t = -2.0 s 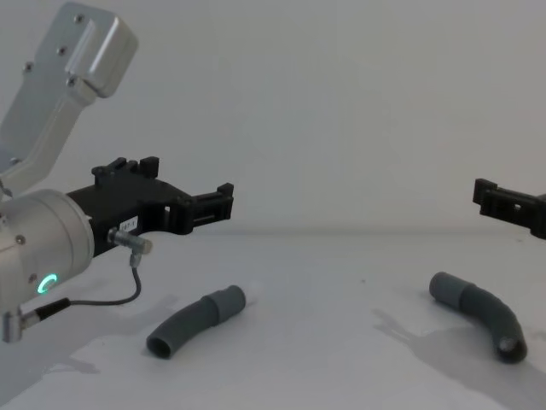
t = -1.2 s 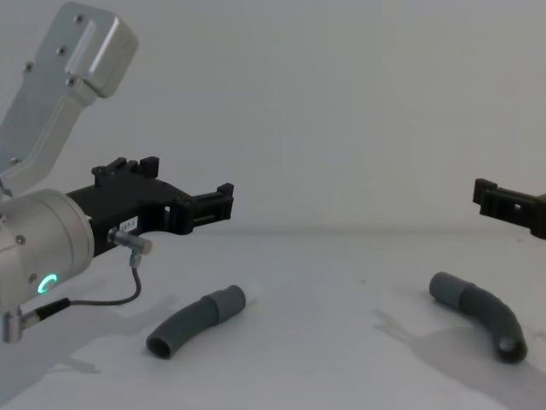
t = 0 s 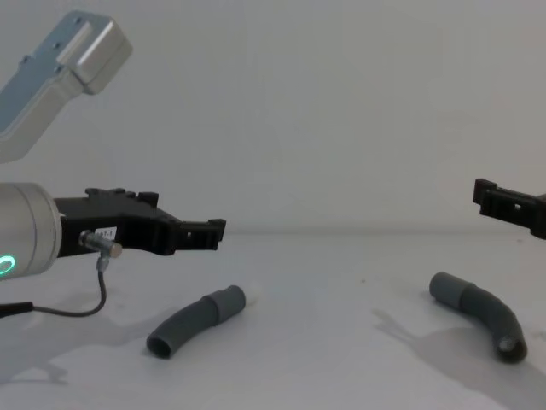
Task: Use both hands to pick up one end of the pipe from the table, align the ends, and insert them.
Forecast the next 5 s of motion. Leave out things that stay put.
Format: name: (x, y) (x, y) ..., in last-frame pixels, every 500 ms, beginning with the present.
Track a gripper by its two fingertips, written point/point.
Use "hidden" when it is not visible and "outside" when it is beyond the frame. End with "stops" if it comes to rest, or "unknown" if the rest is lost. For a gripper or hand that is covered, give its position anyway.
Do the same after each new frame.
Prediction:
left gripper: (217, 234)/(149, 205) (227, 252)/(164, 224) (230, 272)/(170, 245) (234, 279)/(173, 255) (236, 295)/(177, 270) (242, 306)/(184, 281) (251, 312)/(193, 290) (249, 314)/(199, 295) (245, 315)/(205, 298) (242, 316)/(209, 301) (239, 316)/(212, 302)
right gripper: (483, 194)/(544, 173) (483, 194)/(544, 173) (483, 194)/(544, 173) (483, 194)/(544, 173) (483, 194)/(544, 173) (483, 194)/(544, 173) (483, 194)/(544, 173) (483, 194)/(544, 173) (483, 194)/(544, 173) (480, 199)/(544, 178) (476, 209)/(544, 188)

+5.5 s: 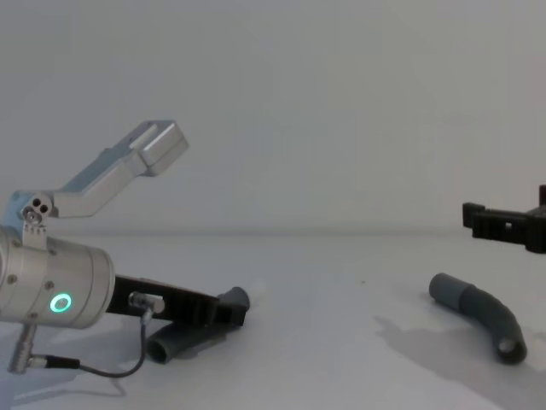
right gripper: (471, 218)/(544, 197) (465, 245)/(538, 220) (465, 270)/(537, 245) (458, 289)/(531, 262) (455, 298)/(526, 272) (451, 307)/(521, 283) (446, 313)/(514, 291) (439, 316)/(507, 296) (448, 316)/(496, 299) (455, 315)/(488, 302) (462, 314)/(484, 304)

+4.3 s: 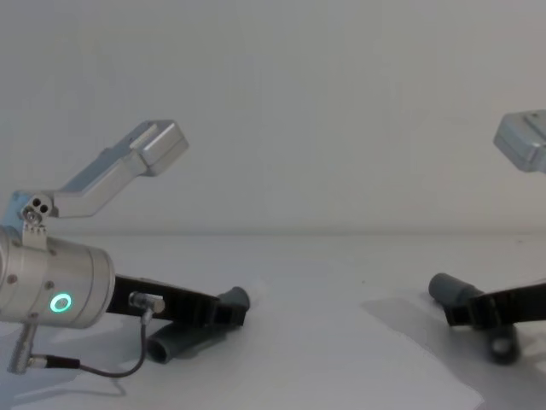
gray hose with white connector: (206, 323) (206, 323) (206, 323) (208, 322) (221, 311) (245, 275) (268, 238) (287, 222) (303, 220) (317, 219) (319, 220)
gray hose with socket end: (481, 313) (478, 314) (475, 315) (477, 312) (484, 291) (491, 258) (497, 224) (505, 222) (515, 241) (525, 257) (531, 261)
left gripper: (237, 316)/(215, 304) (237, 316)/(215, 304) (237, 316)/(215, 304) (240, 316)/(217, 304) (255, 307)/(232, 295) (278, 276)/(256, 261) (302, 246)/(280, 226) (321, 232)/(299, 211) (336, 229)/(315, 209) (349, 228)/(328, 208) (352, 229)/(331, 208)
right gripper: (453, 315)/(490, 302) (459, 314)/(486, 303) (464, 313)/(483, 304) (466, 310)/(485, 301) (473, 289)/(493, 280) (480, 256)/(499, 245) (487, 223)/(506, 210) (499, 224)/(514, 208) (514, 248)/(523, 226) (528, 268)/(532, 242) (535, 272)/(537, 246)

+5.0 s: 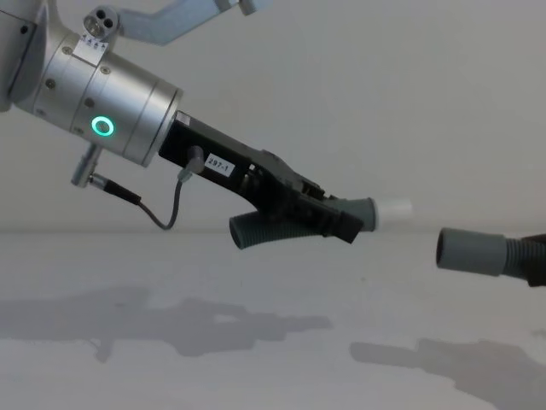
gray hose with white connector: (319, 220) (323, 220) (328, 221) (328, 225) (326, 227) (325, 229) (323, 230) (321, 232) (315, 233) (308, 231) (298, 229)
gray hose with socket end: (531, 261) (535, 261) (532, 257) (523, 251) (516, 247) (510, 243) (504, 237) (498, 234) (494, 235) (488, 232) (485, 226)
left gripper: (352, 229)/(331, 208) (355, 230)/(335, 209) (360, 231)/(339, 211) (360, 234)/(340, 214) (358, 237)/(338, 216) (355, 238)/(335, 218) (353, 240)/(333, 219) (350, 241)/(330, 221) (345, 242)/(326, 222) (338, 242)/(319, 221) (327, 238)/(308, 218)
right gripper: (535, 272)/(537, 246) (538, 272)/(541, 247) (534, 268)/(537, 243) (525, 263)/(528, 238) (517, 257)/(520, 234) (510, 252)/(514, 229) (503, 245)/(507, 222) (495, 242)/(500, 218) (487, 241)/(492, 219) (479, 237)/(485, 216) (476, 232)/(482, 212)

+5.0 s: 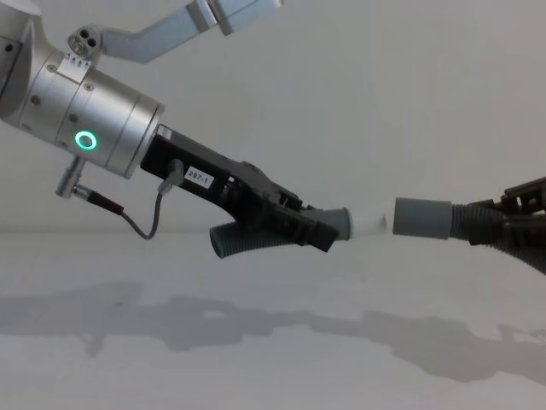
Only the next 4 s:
gray hose with white connector: (298, 229) (300, 226) (298, 227) (296, 227) (298, 226) (302, 225) (308, 224) (316, 225) (321, 227)
gray hose with socket end: (485, 226) (482, 226) (484, 231) (486, 236) (487, 237) (489, 236) (489, 237) (488, 232) (489, 225)
left gripper: (327, 238)/(308, 218) (329, 237)/(311, 216) (328, 237)/(309, 216) (326, 238)/(308, 217) (328, 237)/(309, 216) (332, 236)/(313, 215) (338, 235)/(319, 213) (346, 236)/(327, 214) (352, 237)/(333, 215)
right gripper: (476, 232)/(482, 212) (473, 231)/(479, 211) (475, 236)/(481, 216) (476, 240)/(482, 221) (478, 241)/(484, 222) (481, 241)/(487, 221) (480, 242)/(487, 222) (479, 238)/(486, 218) (479, 231)/(485, 211)

